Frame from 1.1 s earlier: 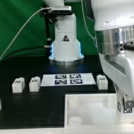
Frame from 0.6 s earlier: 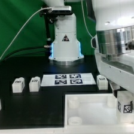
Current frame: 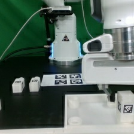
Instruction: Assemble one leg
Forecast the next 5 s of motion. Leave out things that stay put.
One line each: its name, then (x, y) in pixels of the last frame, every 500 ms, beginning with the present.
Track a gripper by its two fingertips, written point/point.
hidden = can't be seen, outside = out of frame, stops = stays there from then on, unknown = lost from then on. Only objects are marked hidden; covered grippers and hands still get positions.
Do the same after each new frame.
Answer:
robot gripper: (113, 102)/(133, 105) (110, 106)/(133, 101) (117, 104)/(133, 103) (121, 103)/(132, 107) (126, 103)/(129, 110) (121, 99)/(133, 110) (115, 100)/(133, 108) (112, 104)/(133, 105) (114, 106)/(132, 106) (118, 105)/(130, 108) (123, 104)/(127, 110)

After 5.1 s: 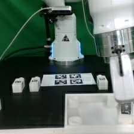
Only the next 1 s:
white table leg with tags: (125, 109) (123, 109) (122, 108)
robot gripper: (124, 103)/(126, 111) (121, 101)/(126, 111) (119, 99)/(126, 112)

